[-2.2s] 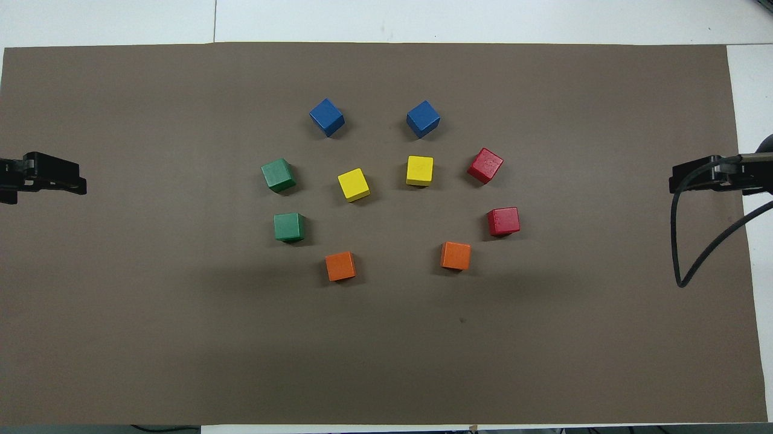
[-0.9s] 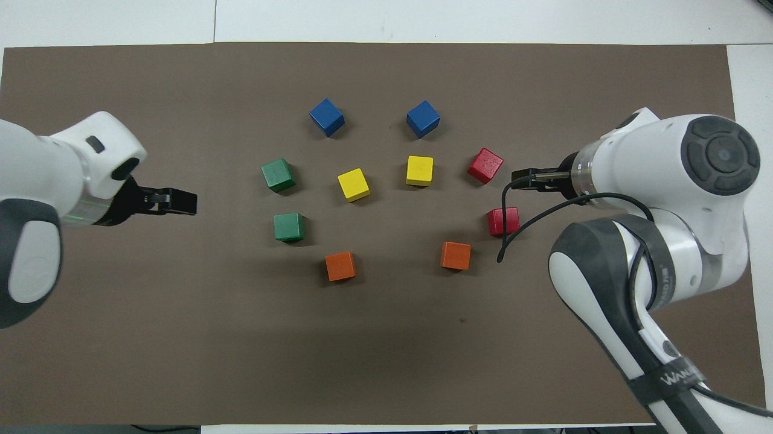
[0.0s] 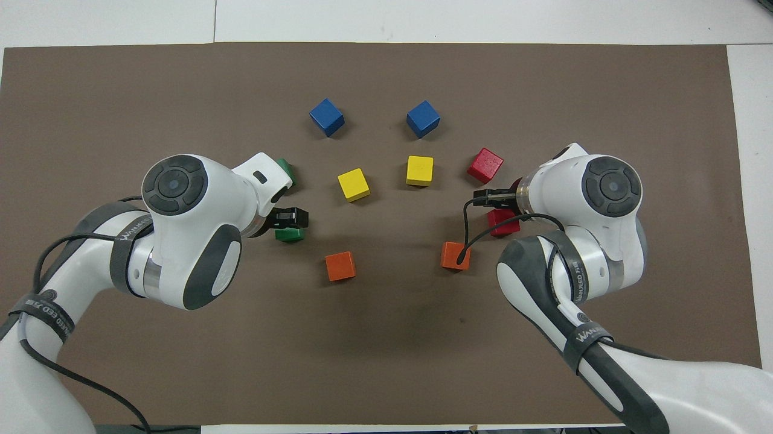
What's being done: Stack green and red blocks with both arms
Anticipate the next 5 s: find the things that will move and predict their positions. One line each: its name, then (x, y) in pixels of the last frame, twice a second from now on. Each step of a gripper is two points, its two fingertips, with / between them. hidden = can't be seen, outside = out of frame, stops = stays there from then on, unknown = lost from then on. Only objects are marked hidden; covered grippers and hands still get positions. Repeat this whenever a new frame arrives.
green block: (287, 227) (287, 227) (287, 227) (286, 224) (191, 216) (108, 218) (98, 224) (101, 223) stops
red block: (504, 221) (504, 221) (504, 221) (508, 219) (581, 202) (627, 192) (624, 193) (621, 194) stops
robot's left gripper: (294, 219)/(249, 220) (308, 222)/(265, 225) (305, 226)/(279, 228) (288, 213)/(264, 216) (177, 202)/(152, 207) (106, 223)/(82, 225) (113, 222)/(90, 224) (115, 221)/(91, 223) (119, 222)/(87, 223) (100, 202)/(56, 203) (203, 168)/(155, 180)
robot's right gripper: (527, 199)/(484, 198) (529, 216)/(487, 215) (518, 227)/(487, 227) (535, 220)/(511, 221) (631, 197)/(606, 202) (641, 198)/(616, 202) (634, 200)/(611, 203) (634, 199)/(610, 203) (632, 199)/(608, 202) (649, 198)/(607, 204) (666, 175)/(613, 175)

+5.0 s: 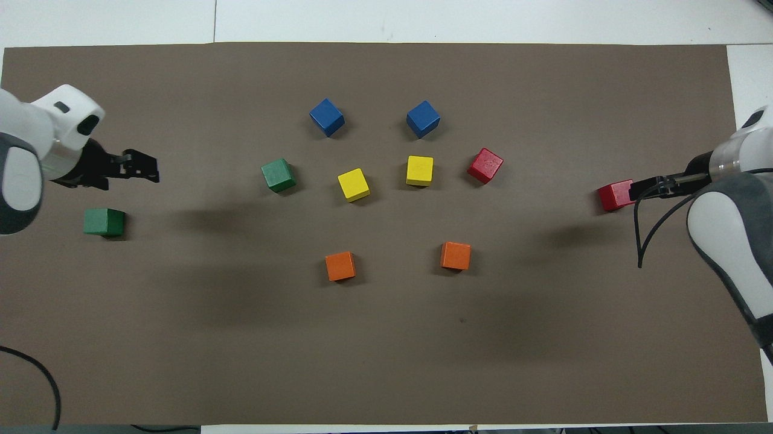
green block: (279, 176) (279, 176) (279, 176) (279, 176) (276, 175) (267, 171) (90, 186) (54, 202) (55, 212) (71, 215) (82, 217)
red block: (486, 165) (486, 165) (486, 165) (486, 165) (486, 165) (486, 165) (488, 169) (572, 171) (644, 172) (644, 175) (634, 181)
robot's left gripper: (206, 167)/(159, 180) (271, 158)/(230, 178) (283, 150)/(245, 169) (286, 153)/(248, 171) (290, 167)/(268, 176) (257, 156)/(234, 166) (108, 175)/(78, 179) (37, 205)/(8, 203) (73, 210)/(46, 207) (86, 215)/(60, 212) (96, 216)/(71, 215)
robot's right gripper: (662, 174)/(608, 173) (541, 164)/(495, 148) (533, 159)/(492, 140) (508, 162)/(469, 142) (506, 163)/(469, 144) (505, 168)/(468, 149) (497, 172)/(473, 160) (544, 174)/(517, 169) (667, 171)/(637, 175) (646, 174)/(619, 178) (643, 178)/(617, 182)

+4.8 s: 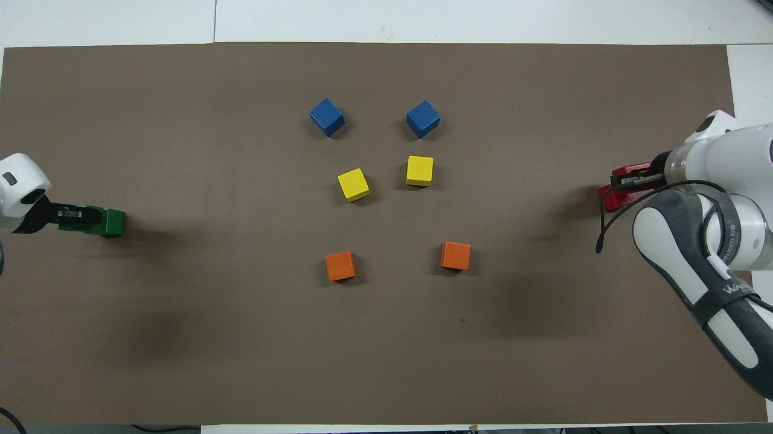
robot's left gripper: (94, 215)/(68, 214) (98, 215)/(73, 215) (97, 213)/(72, 213) (104, 213)/(60, 213) (86, 196)/(38, 194) (51, 197)/outside (39, 203)/outside (45, 193)/outside (61, 187)/outside (73, 178)/(8, 180) (70, 175)/(6, 176)
robot's right gripper: (644, 176)/(618, 180) (639, 181)/(613, 185) (637, 183)/(611, 187) (644, 185)/(618, 189) (643, 185)/(618, 190) (642, 185)/(616, 190) (639, 185)/(613, 190) (647, 186)/(603, 194) (650, 187)/(606, 195) (694, 168)/(637, 181) (712, 192)/(644, 203)

